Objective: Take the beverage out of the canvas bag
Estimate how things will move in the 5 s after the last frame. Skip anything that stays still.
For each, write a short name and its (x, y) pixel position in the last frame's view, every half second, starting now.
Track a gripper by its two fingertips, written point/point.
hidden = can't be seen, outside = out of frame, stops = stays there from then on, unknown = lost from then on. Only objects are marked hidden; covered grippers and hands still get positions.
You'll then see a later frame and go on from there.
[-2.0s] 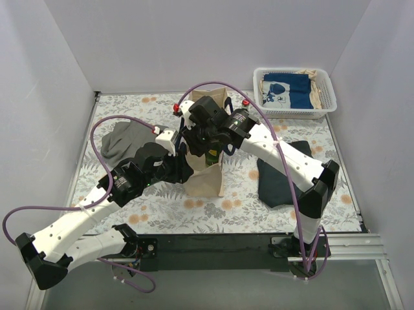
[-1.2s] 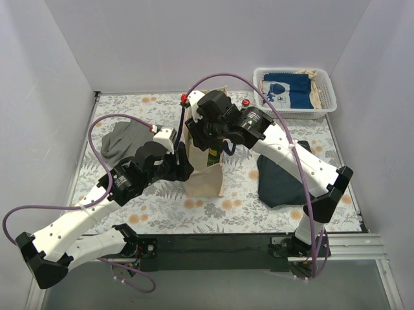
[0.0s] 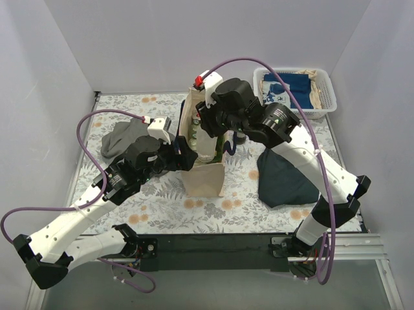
clear plastic water bottle: (206, 139) (213, 128) (222, 118) (243, 108) (279, 109) (271, 123) (261, 130) (259, 128) (257, 125) stops
robot's right gripper: (202, 125)/(208, 120) (207, 110)/(214, 104) (213, 98)/(221, 92) (238, 77)/(248, 73) (280, 86)/(288, 85) (271, 96)/(278, 95) (264, 109)/(270, 108) (259, 106)/(266, 105) stops

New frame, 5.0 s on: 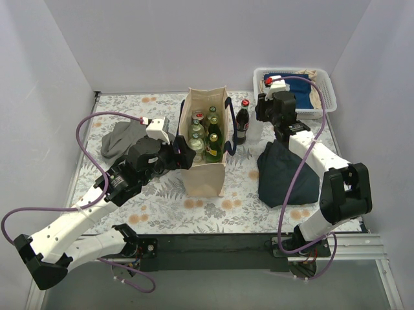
robot's left gripper: (175, 150)/(195, 151) (175, 150)/(196, 151) (175, 150)/(196, 152) (176, 150)/(196, 152) (176, 150)/(197, 151) (179, 147)/(200, 149) (180, 146)/(202, 148) (179, 145)/(201, 147) (177, 147)/(198, 148) (175, 153)/(196, 155) (175, 159)/(195, 160)
robot's right gripper: (256, 107)/(263, 106) (250, 90)/(271, 87) (249, 90)/(267, 88) (249, 85)/(267, 83) (253, 91)/(258, 91) (254, 99)/(270, 99) (262, 104)/(262, 104) (251, 91)/(251, 91) (227, 92)/(233, 89) (212, 94)/(215, 91) (200, 103)/(204, 100)

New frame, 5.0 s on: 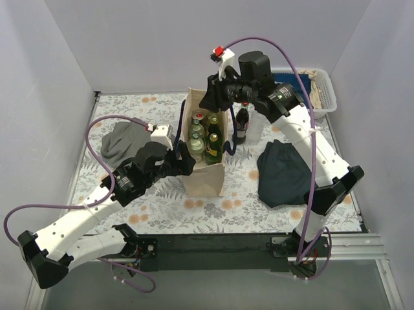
robot's left gripper: (175, 159)/(195, 160) (183, 166)/(199, 170) (184, 171)/(200, 174) (185, 170)/(201, 173) (187, 169)/(203, 172) (186, 169)/(203, 171) stops
robot's right gripper: (199, 105)/(203, 102) (199, 134)/(203, 131) (205, 145)/(210, 141) (209, 142)/(215, 138) (209, 135)/(218, 130) (206, 139)/(218, 132) (208, 142)/(217, 137) (209, 145)/(217, 141) (206, 140)/(215, 135) stops

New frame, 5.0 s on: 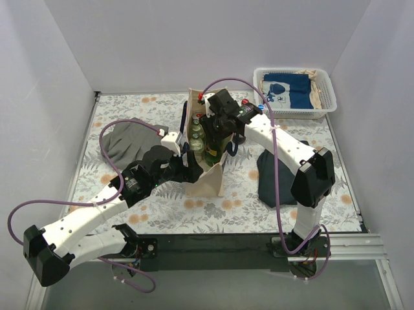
robot's right gripper: (208, 141)/(216, 137) (207, 143)/(216, 138) (210, 142)/(215, 139) (206, 142)/(216, 137) (208, 141)/(214, 138) (210, 141)/(215, 138) (210, 140)/(215, 137) (209, 139)/(215, 136) (209, 136)/(214, 133) (208, 133)/(214, 130) (207, 133)/(213, 130)

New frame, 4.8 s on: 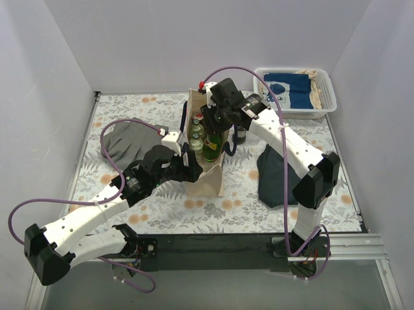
green bottle with yellow label: (212, 143) (214, 139) (216, 135) (219, 131) (221, 126) (227, 118) (241, 113) (253, 121) (251, 131) (248, 139) (246, 147)
robot's right gripper: (208, 132)/(214, 129) (208, 133)/(214, 130) (215, 124)/(220, 121) (215, 111)/(221, 108) (217, 108)/(224, 104) (222, 96)/(229, 93) (234, 88)/(242, 85) (253, 96)/(261, 94) (254, 113)/(261, 111) (247, 123)/(253, 121) (245, 129)/(251, 128)

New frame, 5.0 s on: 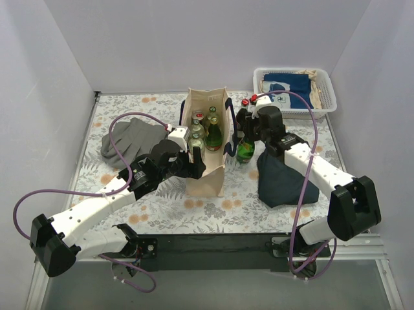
robot's left gripper: (186, 162)/(205, 166) (186, 162)/(205, 166) (186, 162)/(205, 165) (186, 162)/(205, 165) (186, 162)/(205, 165) (186, 162)/(205, 165) (186, 160)/(205, 164) (181, 156)/(200, 159) (170, 153)/(189, 154) (179, 163)/(194, 165) (180, 166)/(194, 168)
robot's right gripper: (244, 129)/(250, 127) (240, 125)/(246, 124) (236, 128)/(241, 127) (235, 128)/(241, 127) (234, 122)/(243, 119) (237, 115)/(248, 112) (227, 119)/(237, 113) (210, 129)/(219, 122) (203, 138)/(212, 130) (201, 139)/(210, 132) (197, 138)/(206, 131)

